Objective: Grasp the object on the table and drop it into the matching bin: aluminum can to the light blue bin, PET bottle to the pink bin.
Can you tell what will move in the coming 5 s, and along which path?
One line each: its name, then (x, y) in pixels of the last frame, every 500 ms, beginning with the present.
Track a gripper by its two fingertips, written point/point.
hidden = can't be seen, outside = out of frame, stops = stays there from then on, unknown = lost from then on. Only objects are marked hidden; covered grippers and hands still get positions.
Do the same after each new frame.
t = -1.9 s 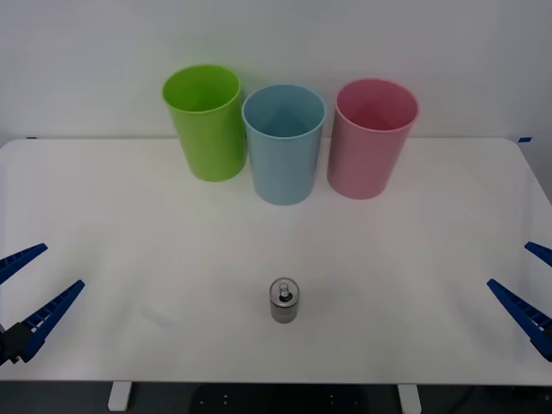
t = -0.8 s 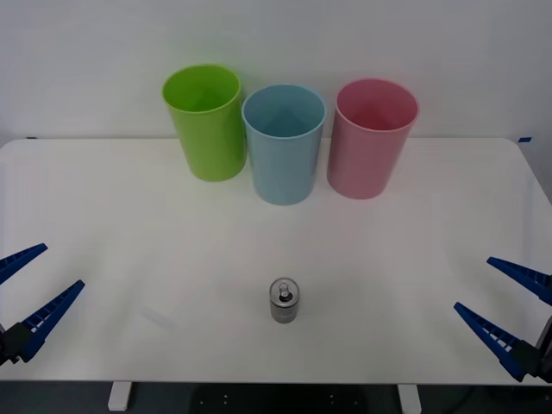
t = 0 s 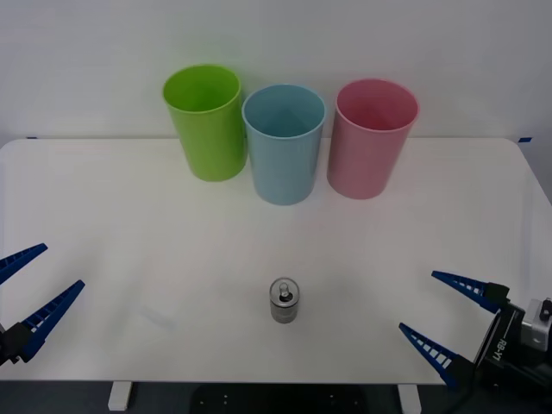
aluminum can: (284, 301) (284, 301) (284, 301) (284, 301) (284, 301) (284, 301) (285, 300) (292, 292) (303, 275) (324, 248) (348, 214)
robot's right gripper: (407, 324)/(437, 276) (365, 322)/(397, 275) (330, 329)/(361, 282) (300, 327)/(333, 281) (282, 316)/(314, 273) (269, 309)/(301, 268) (271, 306)/(296, 273) (282, 290)/(284, 288) (289, 276)/(291, 274) (314, 244)/(315, 242) (336, 208)/(338, 207)

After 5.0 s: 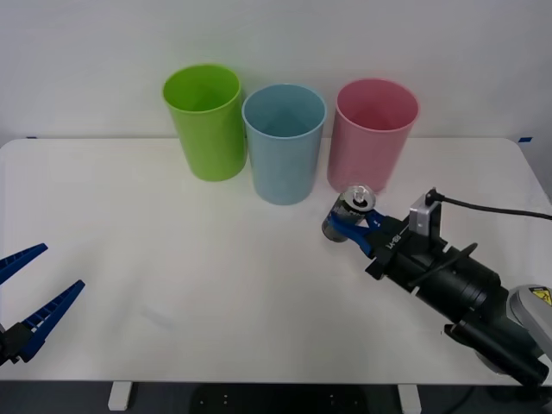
aluminum can: (348, 214) (359, 174) (347, 132) (332, 94) (316, 73) (298, 69) (287, 69) hidden hidden hidden hidden
robot's right gripper: (336, 208)/(338, 207) (348, 170)/(350, 168) (337, 121)/(339, 120) (318, 87)/(320, 86) (303, 65)/(306, 64) (285, 64)/(287, 63) (276, 66)/(278, 65) (262, 73)/(290, 60) (266, 78)/(305, 60) (297, 95)/(335, 73) (345, 138)/(381, 111)

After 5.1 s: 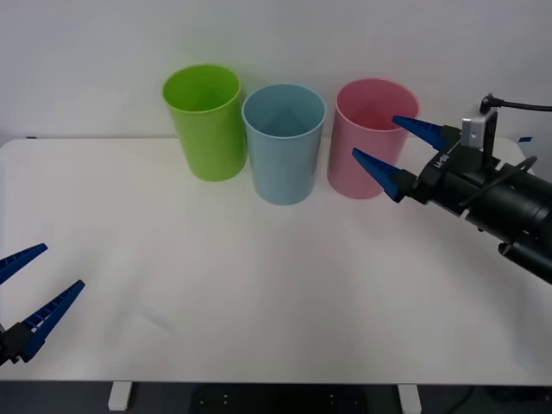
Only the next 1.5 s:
robot's right gripper: (357, 150)/(393, 121) (401, 207)/(432, 170) (438, 263)/(470, 217) (454, 288)/(482, 237)

